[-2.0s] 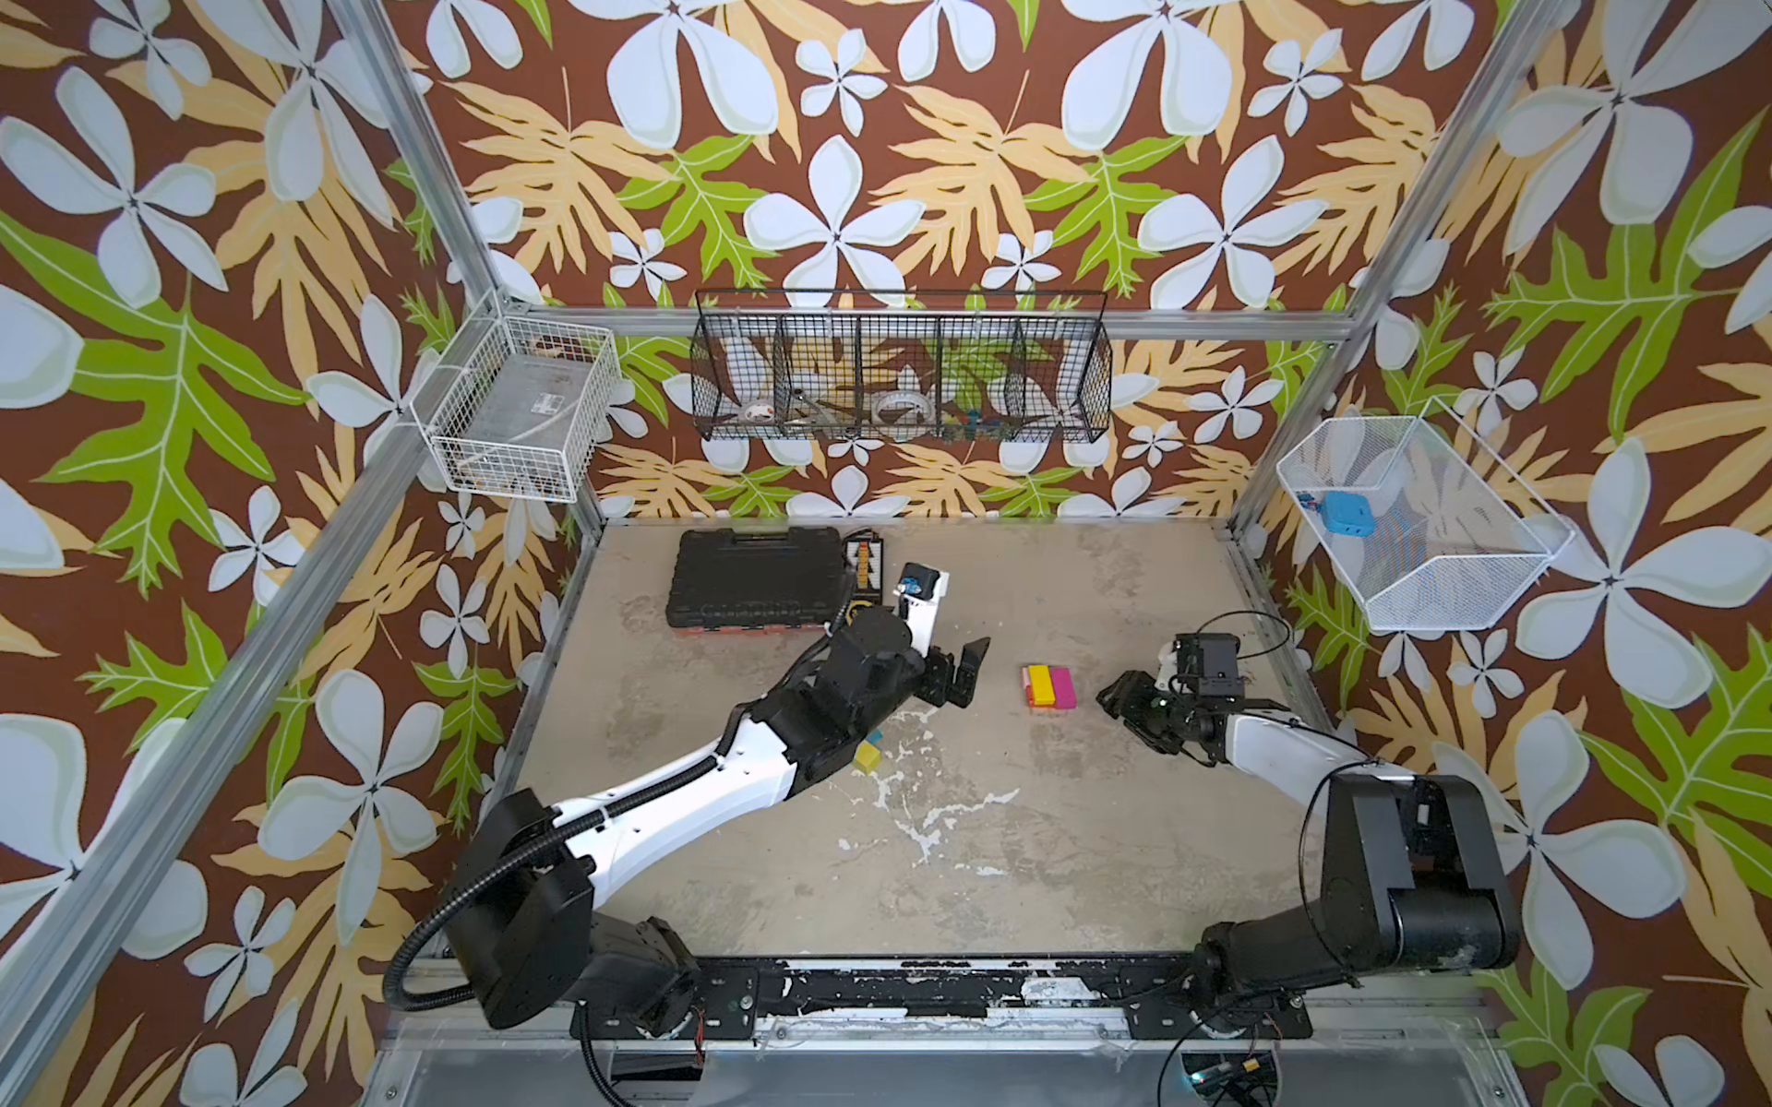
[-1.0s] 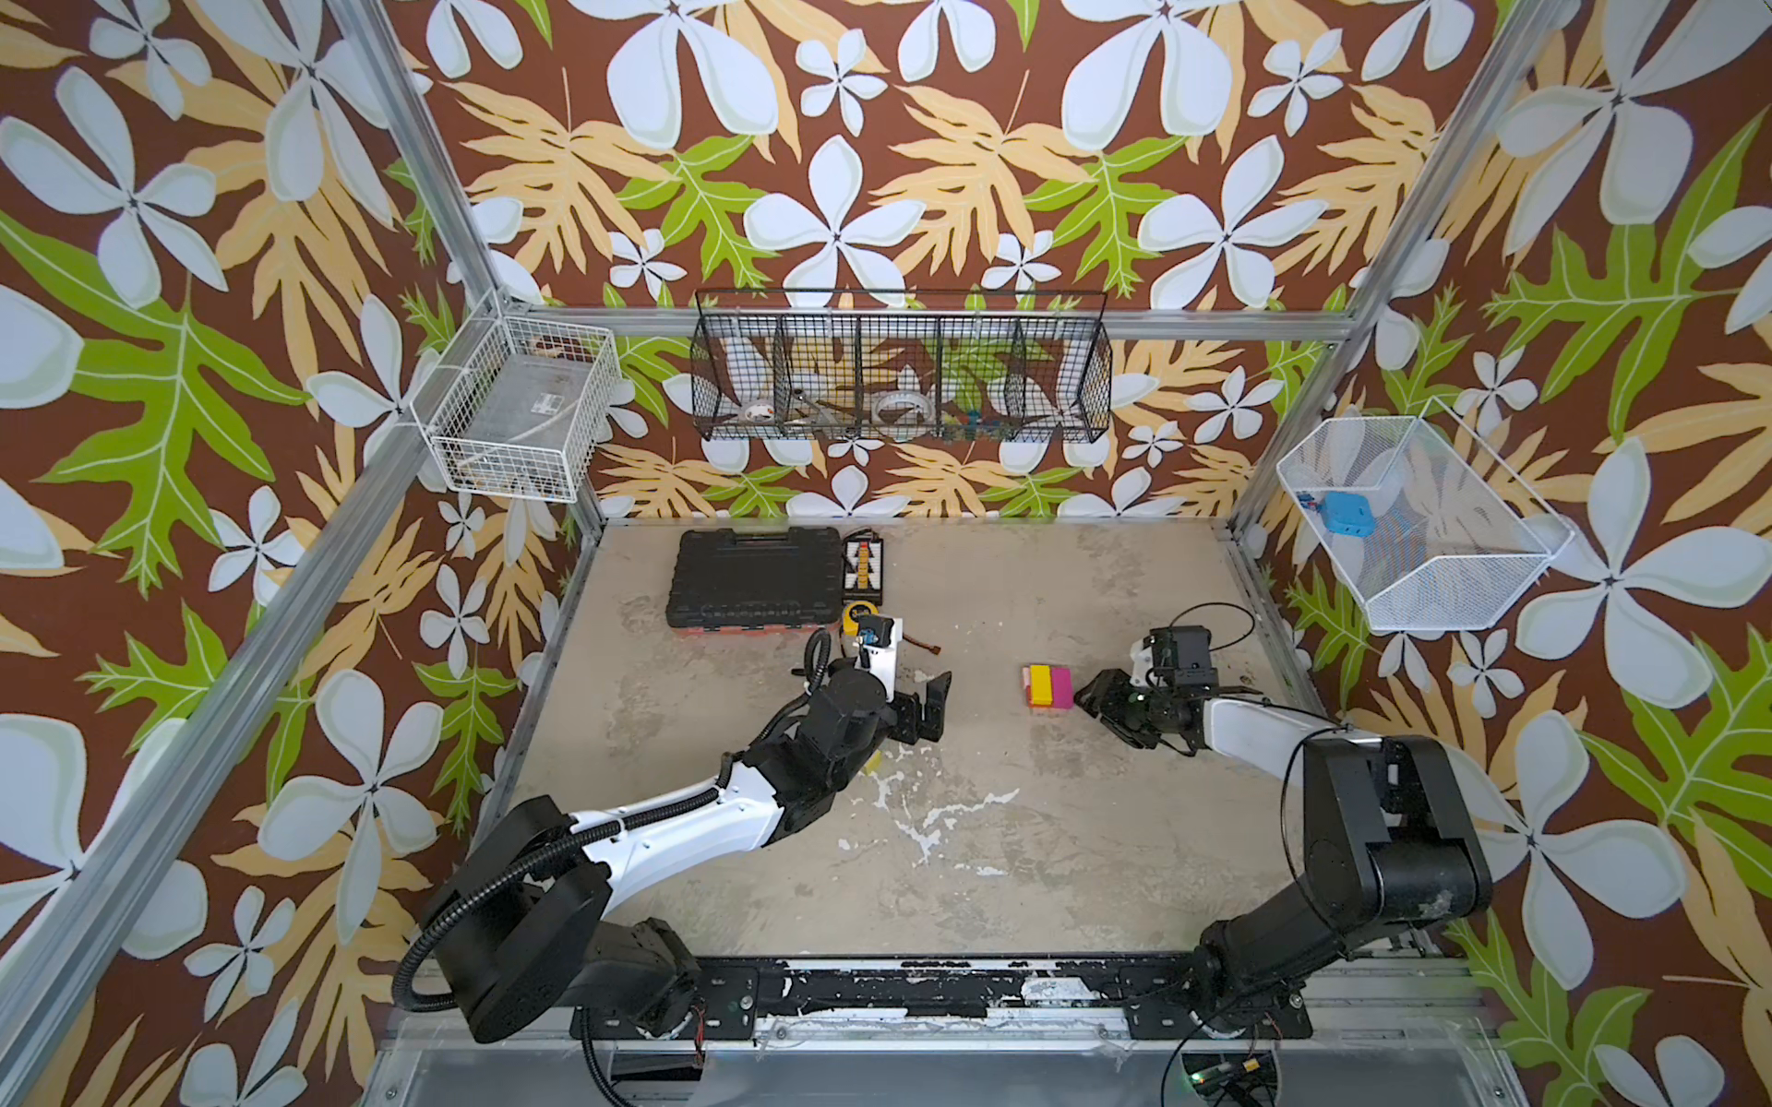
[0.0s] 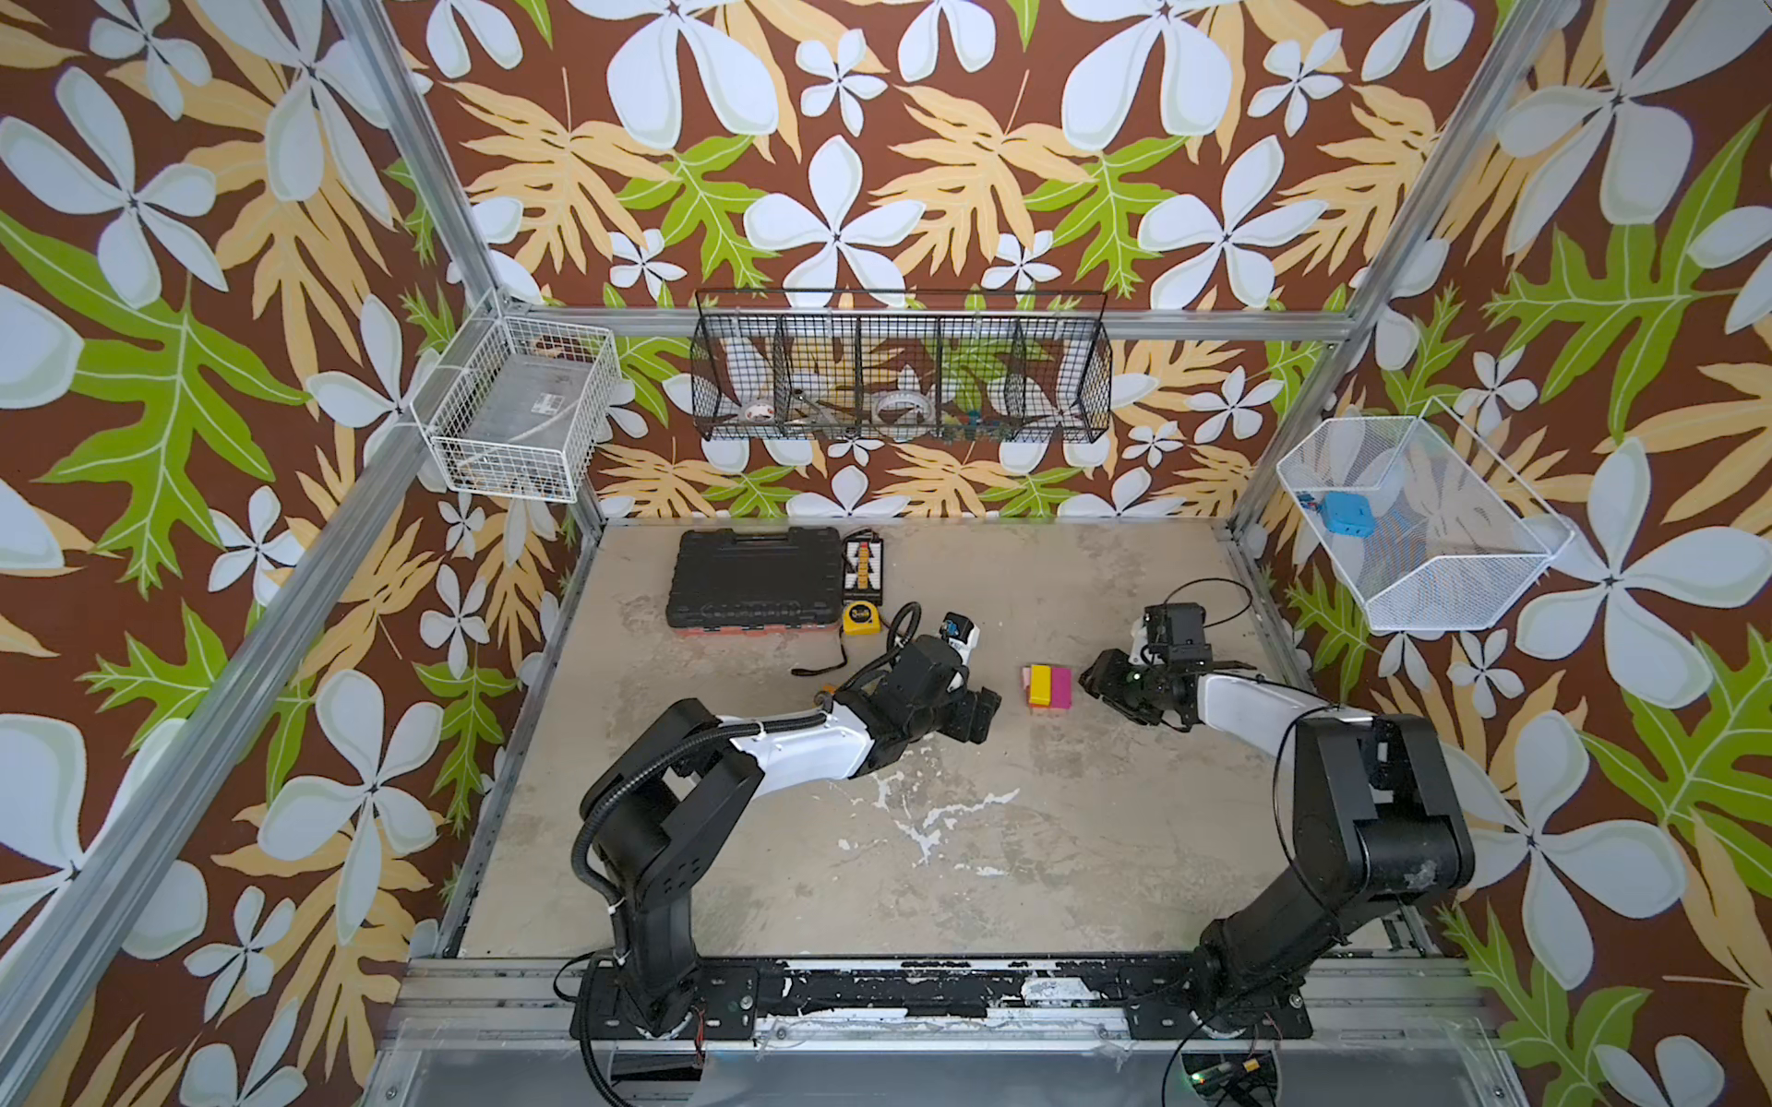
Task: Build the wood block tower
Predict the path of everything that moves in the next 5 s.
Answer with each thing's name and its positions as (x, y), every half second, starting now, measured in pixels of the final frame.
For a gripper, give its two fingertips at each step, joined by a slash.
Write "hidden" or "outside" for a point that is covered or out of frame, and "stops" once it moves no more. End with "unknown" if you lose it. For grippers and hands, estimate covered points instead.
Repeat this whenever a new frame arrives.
robot's left gripper: (949, 682)/(999, 702) (973, 691)/(1019, 712) (981, 692)/(1024, 713) (993, 680)/(1036, 700) (985, 678)/(1030, 699) (981, 666)/(1026, 684) (983, 669)/(1027, 688) (986, 673)/(1030, 691) (983, 667)/(1027, 685) (972, 637)/(1016, 653) (975, 638)/(1019, 653)
robot's right gripper: (1080, 679)/(1106, 696) (1071, 677)/(1097, 692) (1071, 678)/(1096, 693) (1071, 678)/(1096, 693) (1071, 677)/(1096, 692) (1071, 678)/(1096, 692) (1070, 678)/(1095, 693) (1071, 673)/(1096, 687) (1088, 677)/(1115, 691) (1099, 728)/(1121, 739) (1078, 718)/(1101, 727)

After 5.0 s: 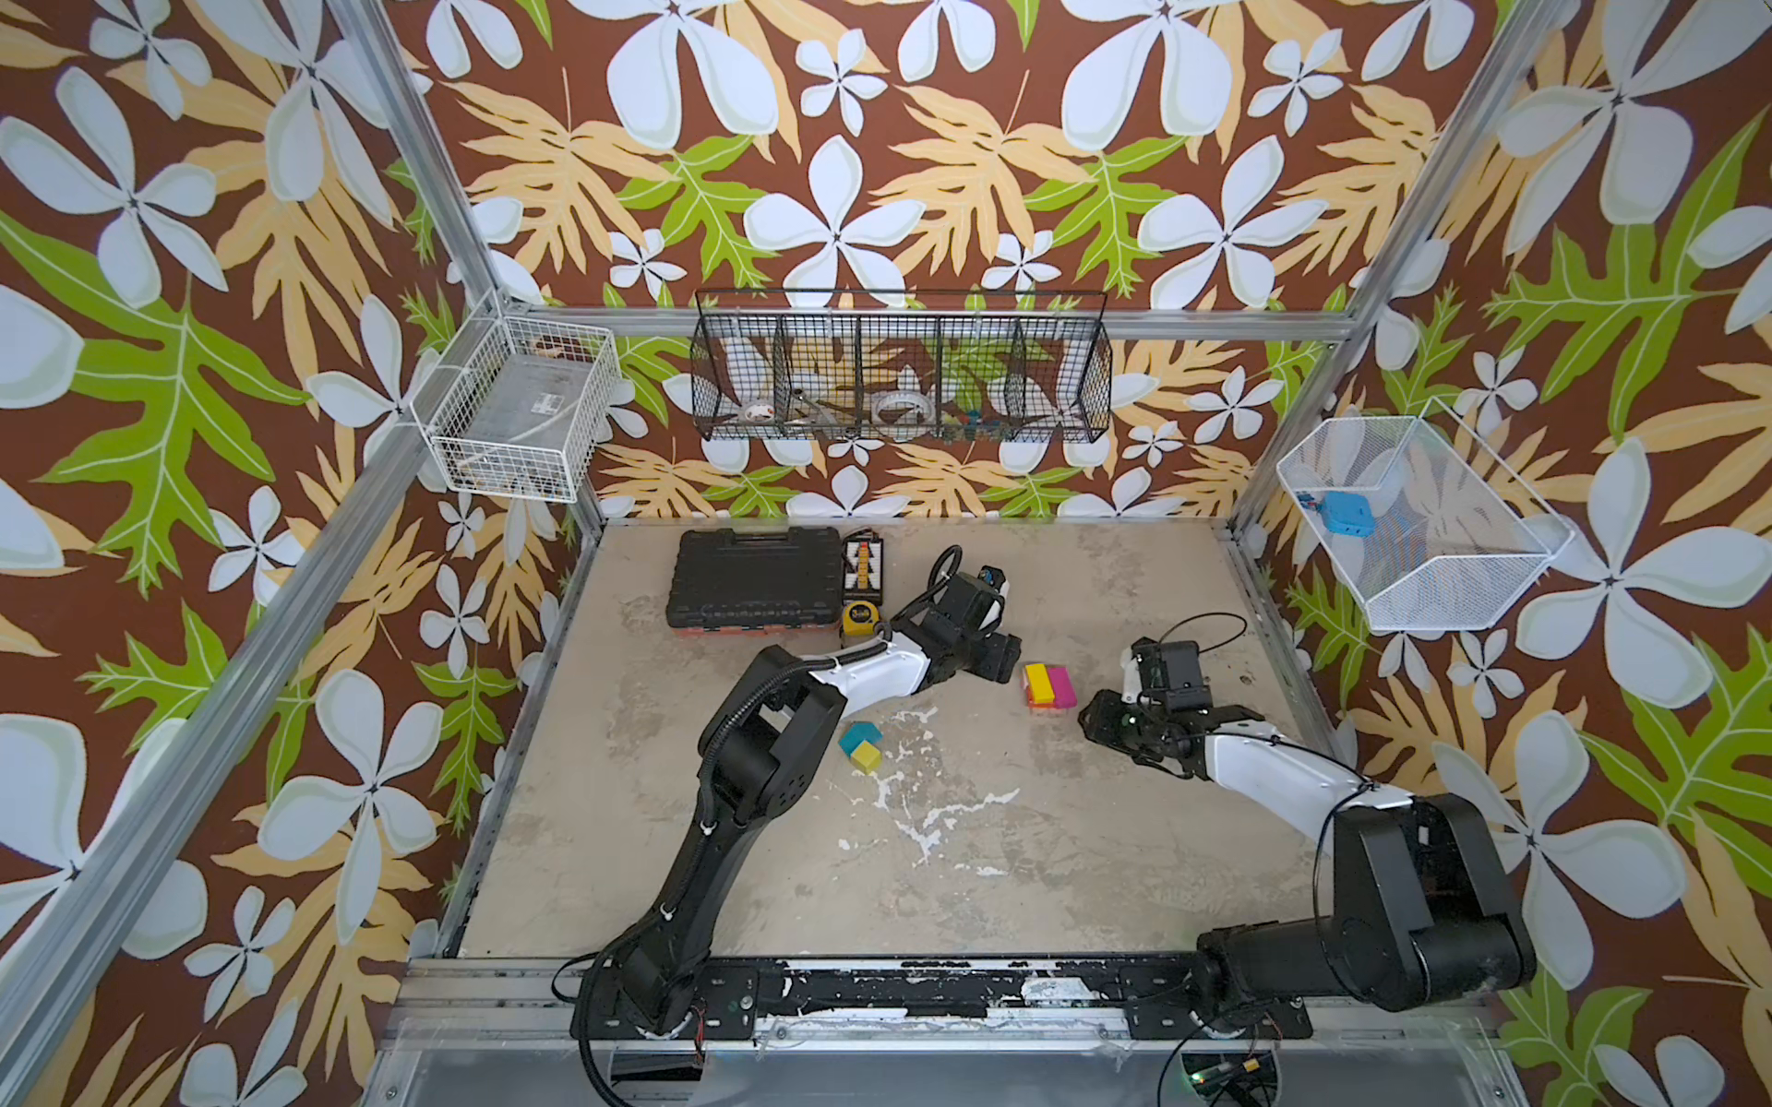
robot's left gripper: (975, 638)/(1019, 653) (979, 641)/(1023, 656) (980, 645)/(1023, 661) (982, 645)/(1025, 661) (978, 647)/(1021, 663) (978, 648)/(1021, 664) (983, 651)/(1025, 666) (986, 652)/(1028, 666) (965, 635)/(1023, 650) (816, 660)/(882, 625) (786, 700)/(850, 663)
robot's right gripper: (1078, 718)/(1101, 727) (1067, 713)/(1090, 721) (1064, 710)/(1086, 718) (1060, 710)/(1082, 717) (1091, 667)/(1114, 677) (1086, 654)/(1106, 662) (1077, 660)/(1097, 669) (1072, 663)/(1092, 671) (1081, 652)/(1104, 661) (945, 731)/(979, 728) (862, 693)/(894, 686)

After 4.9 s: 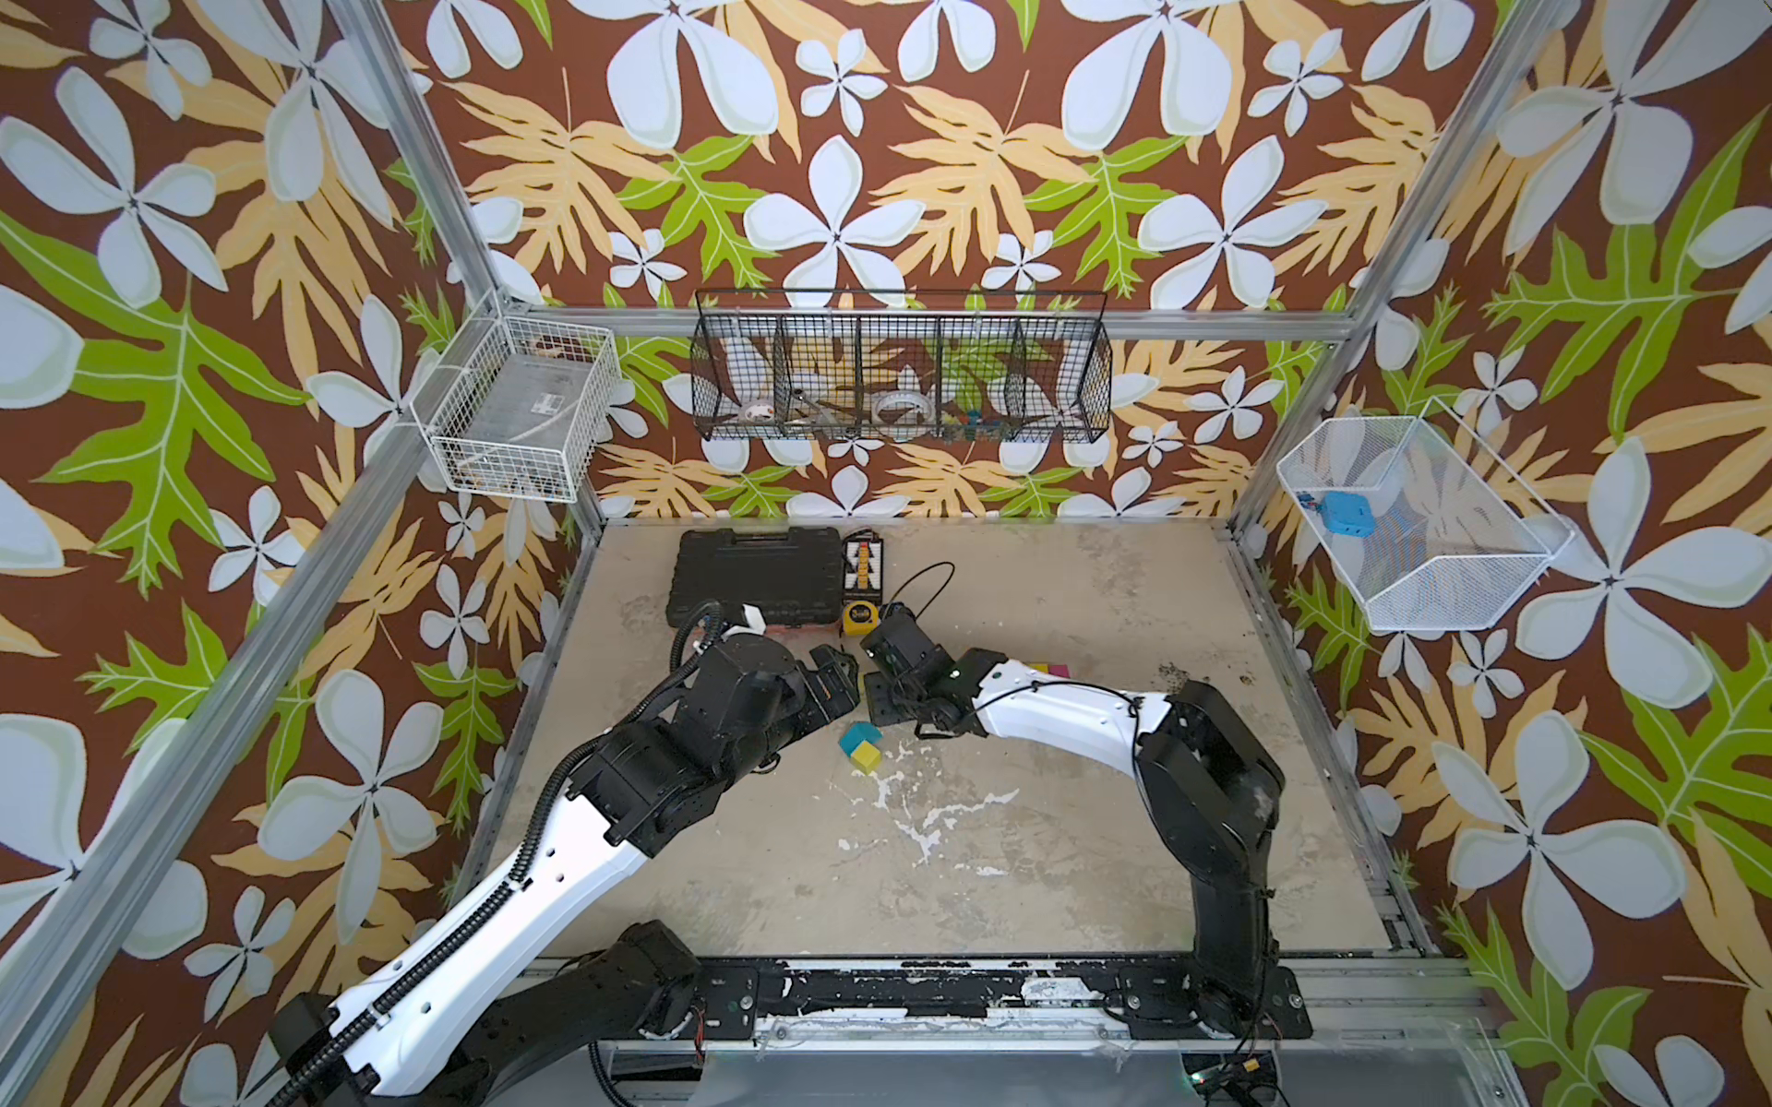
robot's left gripper: (789, 700)/(854, 663) (795, 718)/(861, 681) (720, 758)/(789, 725) (723, 755)/(789, 736) (759, 748)/(821, 751) stops
robot's right gripper: (868, 696)/(901, 689) (847, 687)/(878, 679) (843, 686)/(870, 678) (849, 684)/(865, 680) (901, 668)/(916, 664) (1072, 679)/(1090, 679) (1059, 680)/(1076, 679) stops

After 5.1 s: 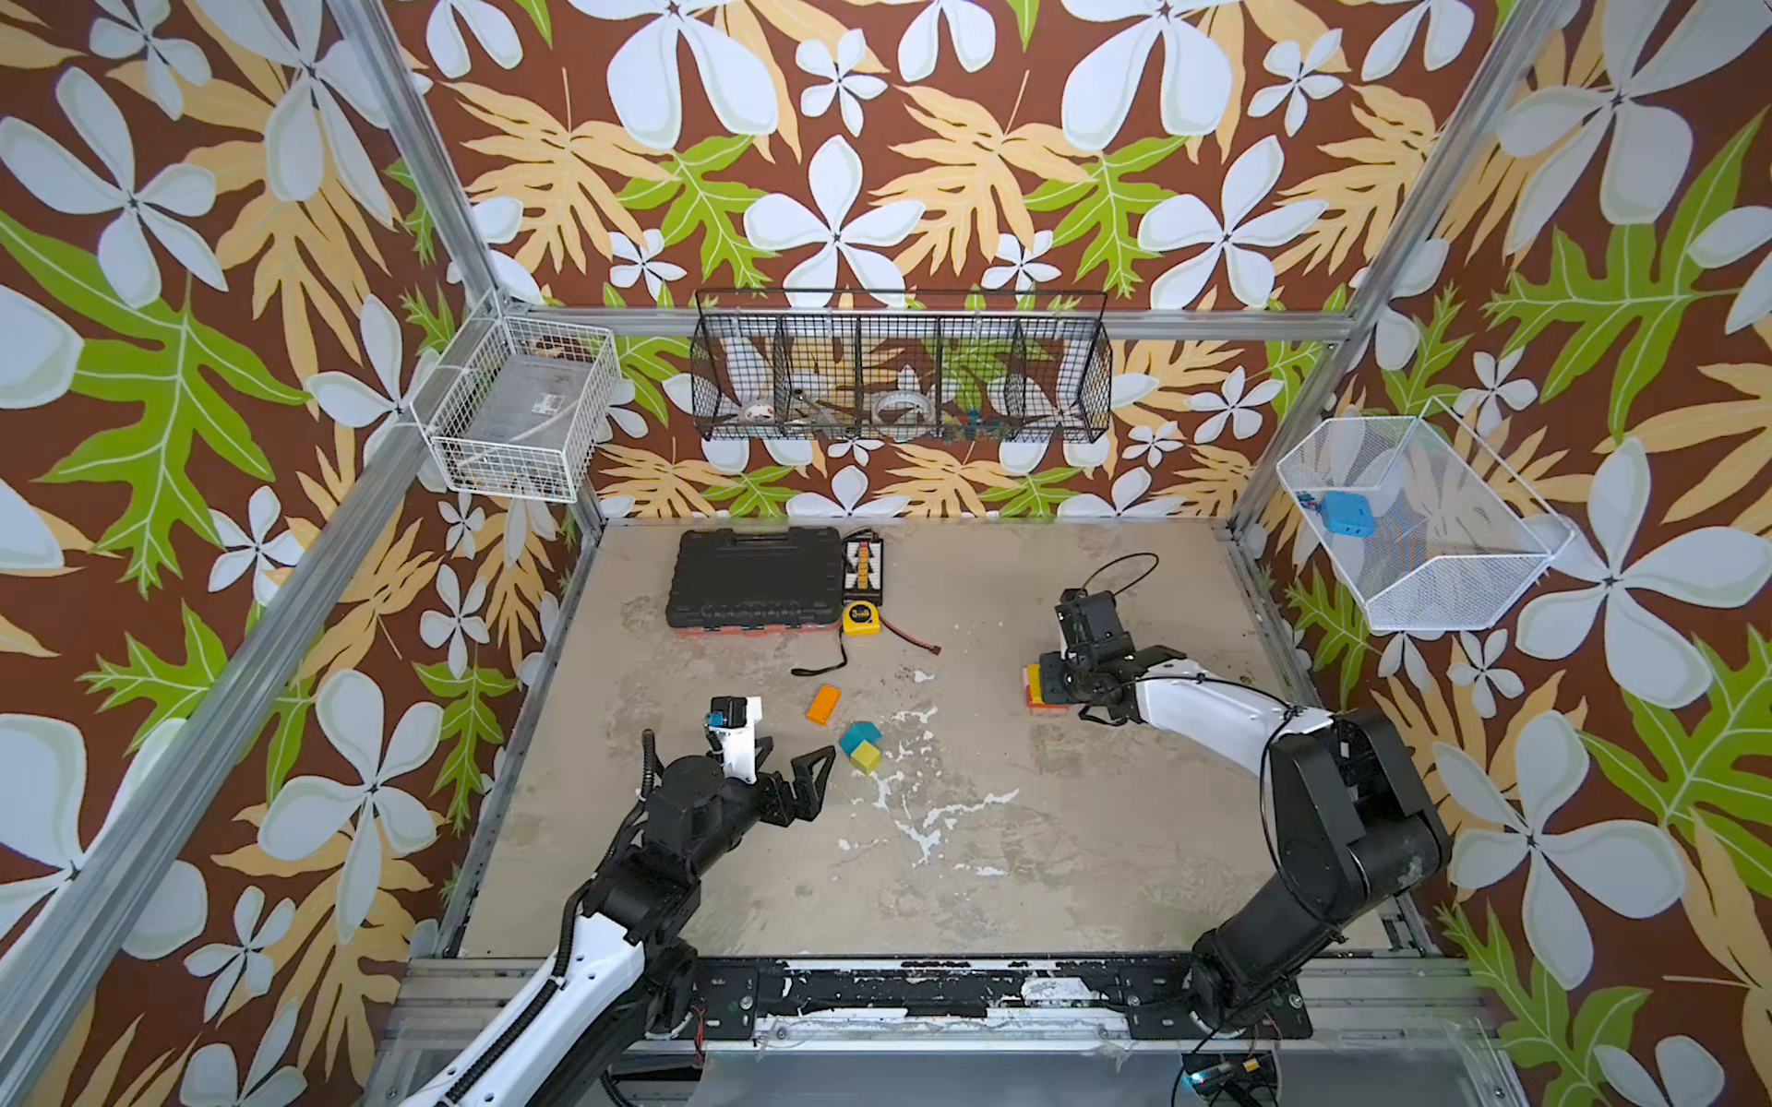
robot's left gripper: (771, 741)/(832, 750) (772, 742)/(832, 751) (772, 742)/(832, 751) (772, 742)/(832, 751) (761, 734)/(823, 739) (744, 746)/(799, 743) (829, 755)/(880, 766) (839, 742)/(889, 755) (863, 748)/(899, 760) stops
robot's right gripper: (1050, 676)/(1066, 675) (1052, 672)/(1068, 672) (1050, 671)/(1066, 671) (1046, 673)/(1072, 673) (1058, 662)/(1092, 663) (1111, 671)/(1163, 683) (1152, 685)/(1198, 709) (1147, 683)/(1192, 707) stops

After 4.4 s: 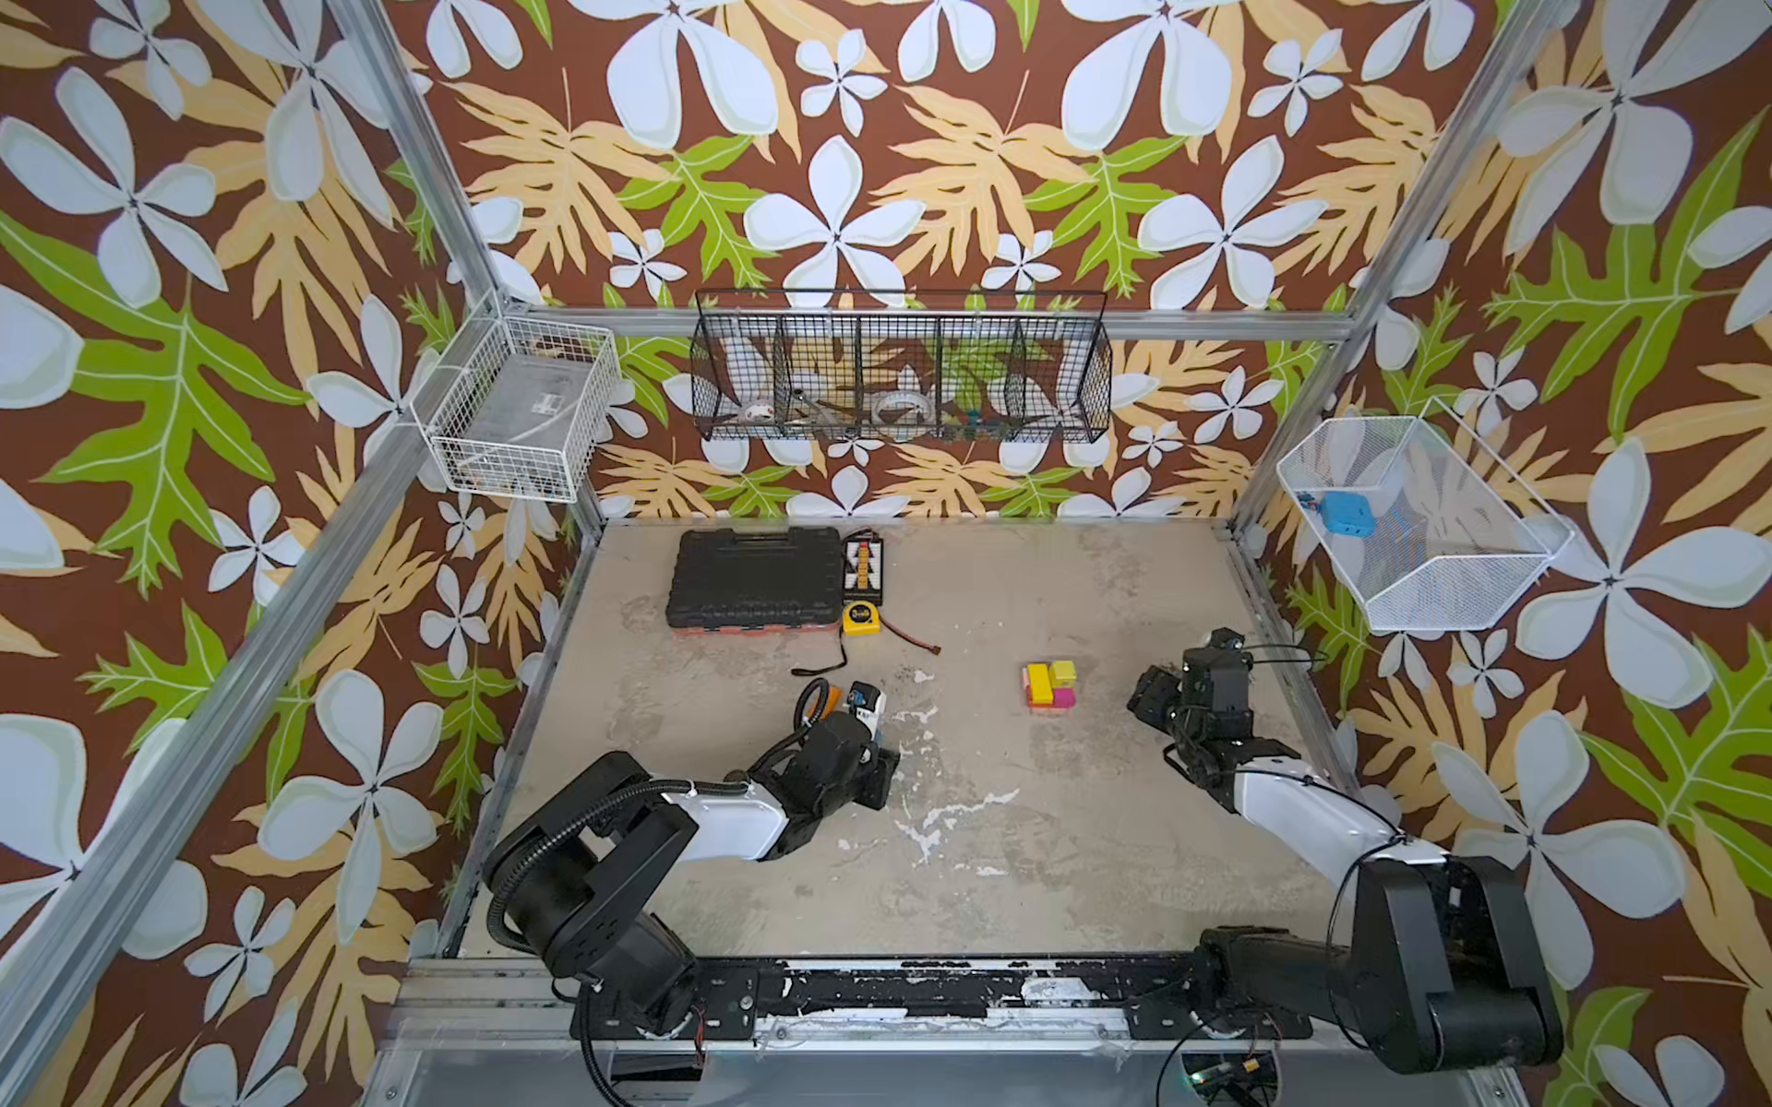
yellow cube: hidden hidden hidden (964, 688) (1021, 669) (1039, 671) stops
robot's left gripper: (870, 749)/(898, 759) (867, 754)/(891, 762) (880, 745)/(900, 753) (964, 664)/(982, 677) (1032, 658)/(1040, 679) (1036, 671)/(1041, 690) (1041, 667)/(1046, 686) stops

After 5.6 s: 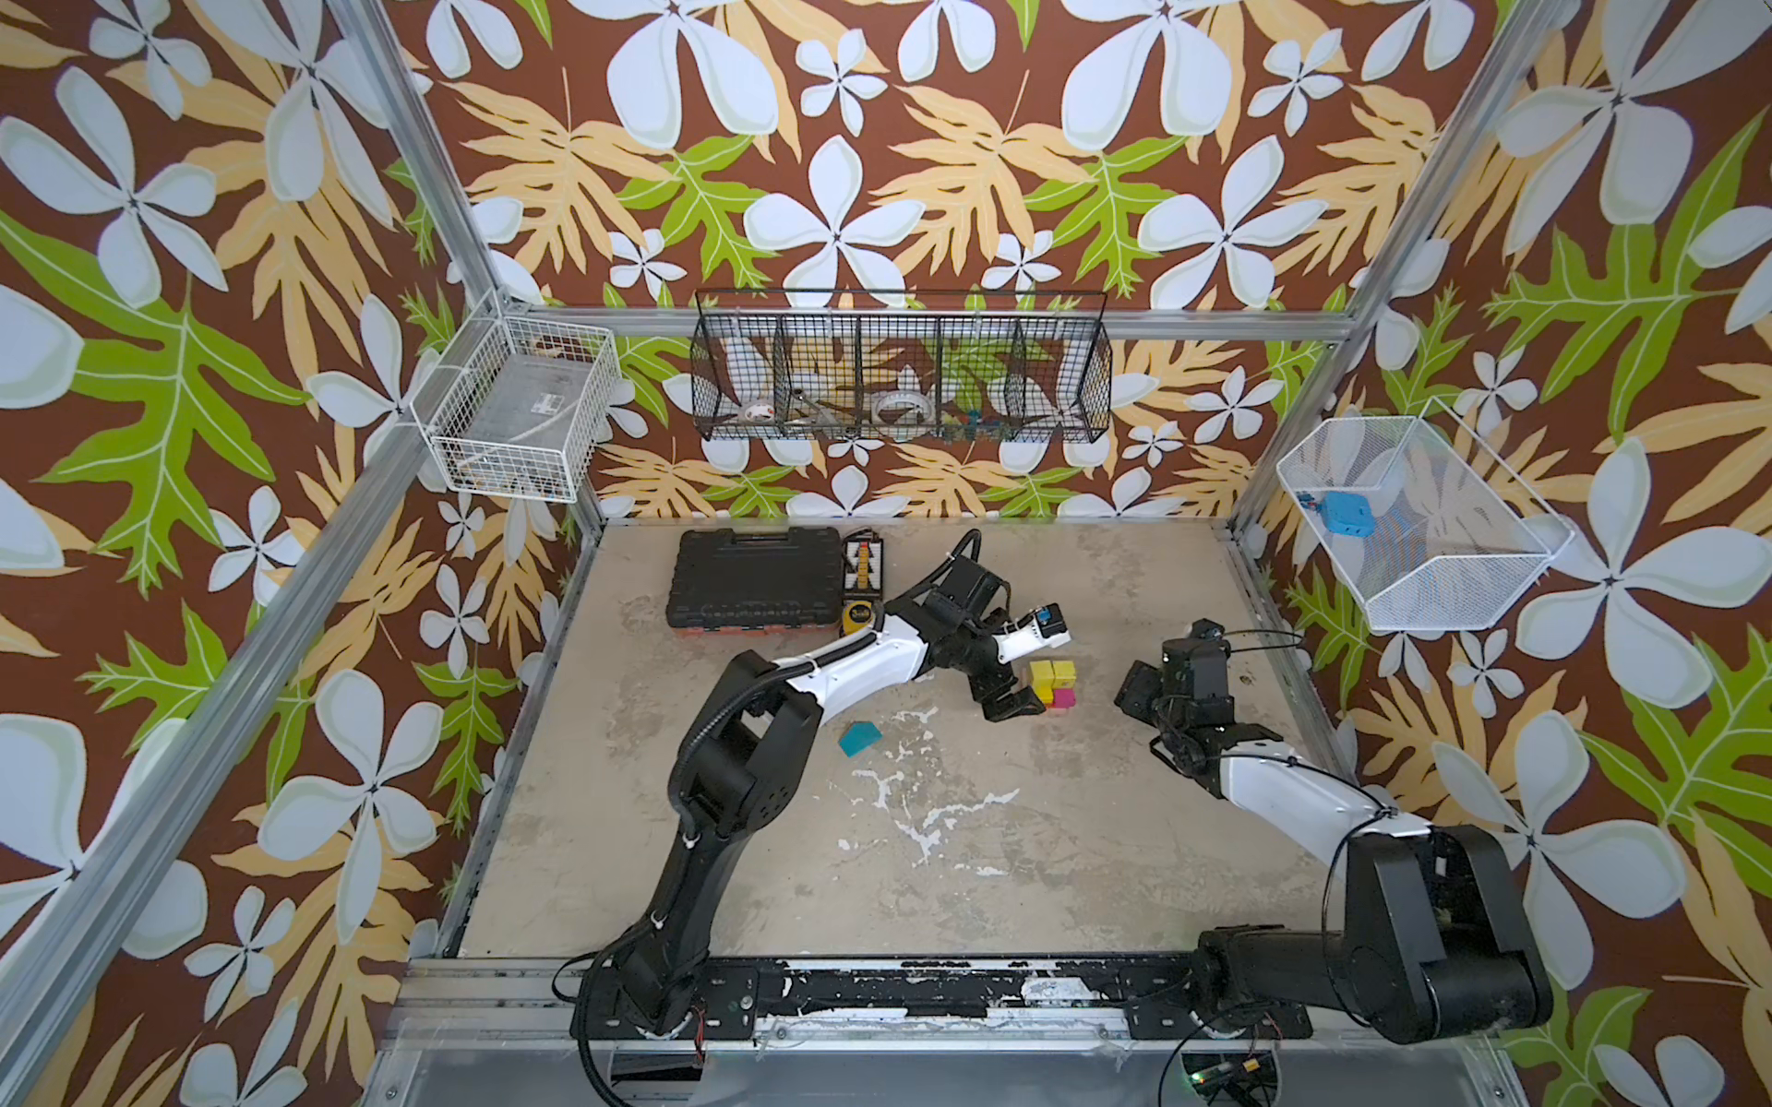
robot's left gripper: (1027, 652)/(1044, 711) (924, 607)/(980, 641) (959, 624)/(1013, 642) (967, 637)/(1019, 657) (973, 638)/(1026, 659) (976, 639)/(1028, 661) (979, 638)/(1031, 659) (978, 636)/(1030, 657) (838, 655)/(902, 671) (793, 679)/(852, 684) (802, 689)/(849, 694)
robot's right gripper: (1128, 675)/(1171, 694) (1123, 673)/(1166, 691) (1103, 667)/(1145, 681) stops

